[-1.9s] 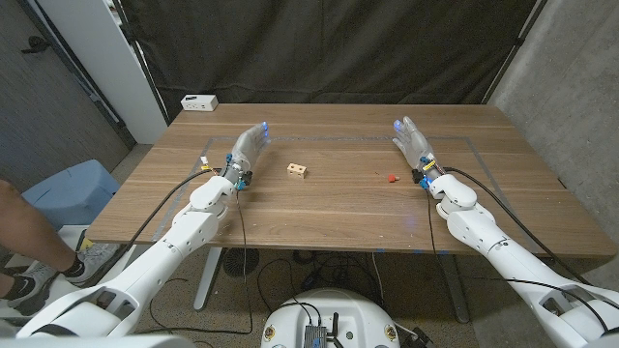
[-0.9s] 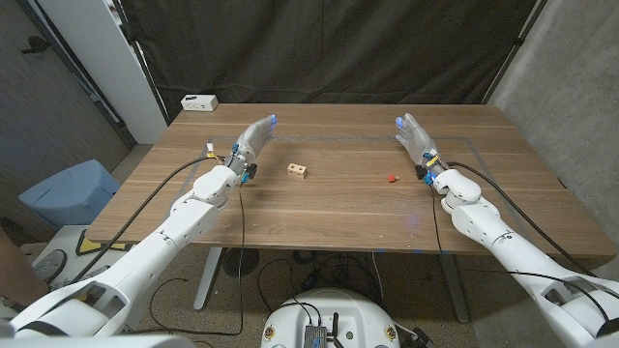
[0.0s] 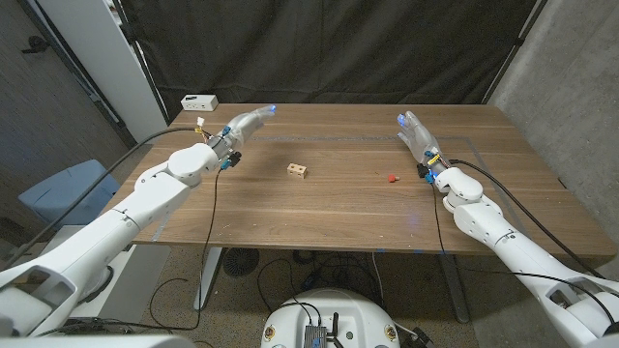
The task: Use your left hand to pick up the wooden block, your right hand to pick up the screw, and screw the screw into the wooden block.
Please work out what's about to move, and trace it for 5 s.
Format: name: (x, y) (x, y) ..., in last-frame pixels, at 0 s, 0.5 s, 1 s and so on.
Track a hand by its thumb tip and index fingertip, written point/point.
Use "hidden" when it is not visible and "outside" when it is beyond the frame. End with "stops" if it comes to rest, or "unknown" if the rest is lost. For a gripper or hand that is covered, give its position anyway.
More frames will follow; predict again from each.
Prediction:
left hand: (272, 120)/(274, 107) (277, 119)/(278, 109) (276, 126)/(281, 115) (276, 132)/(284, 121) (278, 140)/(287, 126) (280, 146)/(292, 129) (281, 150)/(295, 132) (284, 153)/(298, 135) (286, 157)/(299, 139) (288, 163)/(300, 145) (290, 168)/(301, 149)

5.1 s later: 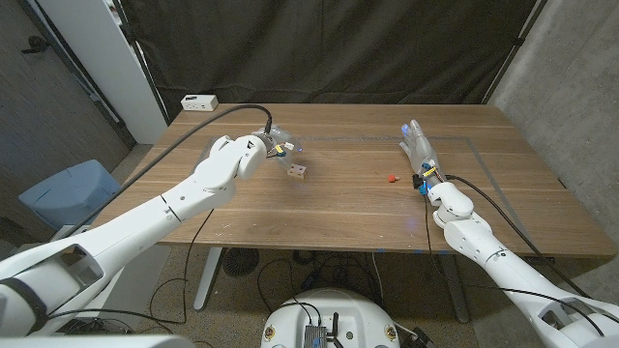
left hand: (290, 169)/(301, 150) (291, 174)/(302, 154) (292, 176)/(304, 159) (292, 178)/(306, 163) (293, 179)/(306, 165) (294, 179)/(306, 166) (293, 179)/(304, 167) (293, 179)/(303, 167) stops

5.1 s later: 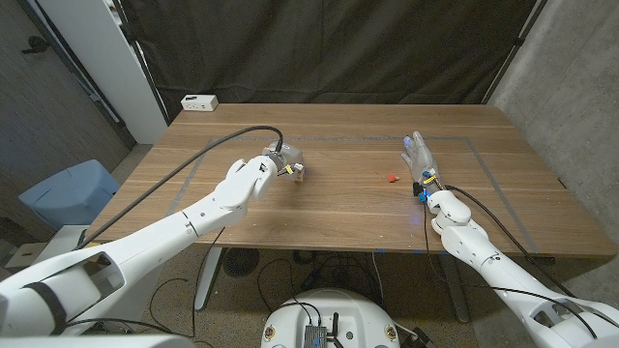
wooden block with holes: (295, 174) (295, 174) (295, 172) (295, 166) (297, 157) (299, 148) (303, 140) (308, 133) (312, 129) (316, 125) (318, 123)
left hand: (291, 179)/(299, 169) (291, 179)/(299, 169) (291, 177)/(299, 167) (291, 171)/(299, 161) (293, 163)/(300, 152) (297, 154)/(302, 142) (302, 146)/(304, 135) (306, 140)/(309, 130) (310, 135)/(313, 126) (312, 131)/(316, 123) (314, 129)/(318, 121)
right hand: (402, 155)/(407, 139) (402, 155)/(407, 140) (403, 156)/(407, 141) (403, 155)/(407, 141) (404, 152)/(407, 137) (408, 146)/(408, 130) (412, 142)/(409, 127) (413, 138)/(407, 124) (414, 135)/(407, 122) (411, 135)/(408, 123) (407, 135)/(408, 125)

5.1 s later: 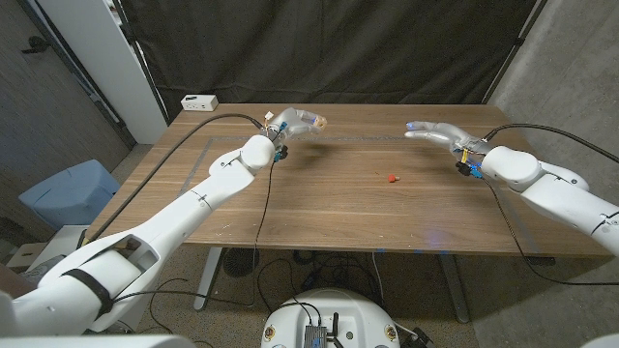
wooden block with holes: (318, 123) (321, 123) (323, 125) (327, 126) (330, 127) (333, 128) stops
left hand: (314, 129)/(318, 121) (317, 129)/(320, 120) (319, 129)/(322, 121) (322, 130)/(325, 122) (325, 131)/(328, 122) (328, 132)/(331, 124) stops
right hand: (406, 135)/(408, 126) (407, 143)/(409, 129) (407, 150)/(406, 132) (405, 154)/(402, 134) (407, 159)/(398, 136) (411, 165)/(398, 142) (414, 171)/(400, 148) (412, 176)/(396, 153) (408, 179)/(393, 156) (405, 181)/(390, 159) (403, 182)/(388, 163)

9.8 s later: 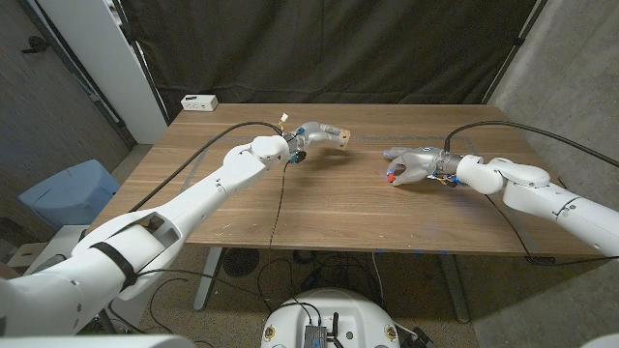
red-headed screw: (394, 178) (393, 178) (392, 177) (392, 177) (392, 177) (393, 177) (394, 175) (395, 171) (396, 165) (396, 159) (396, 152)
right hand: (394, 184)/(388, 174) (393, 183)/(389, 174) (392, 182)/(389, 174) (392, 182)/(390, 174) (392, 182)/(390, 174) (392, 182)/(391, 173) (393, 180)/(392, 172) (393, 176)/(393, 167) (393, 170)/(394, 162) (393, 164)/(395, 156) (392, 157)/(395, 149)

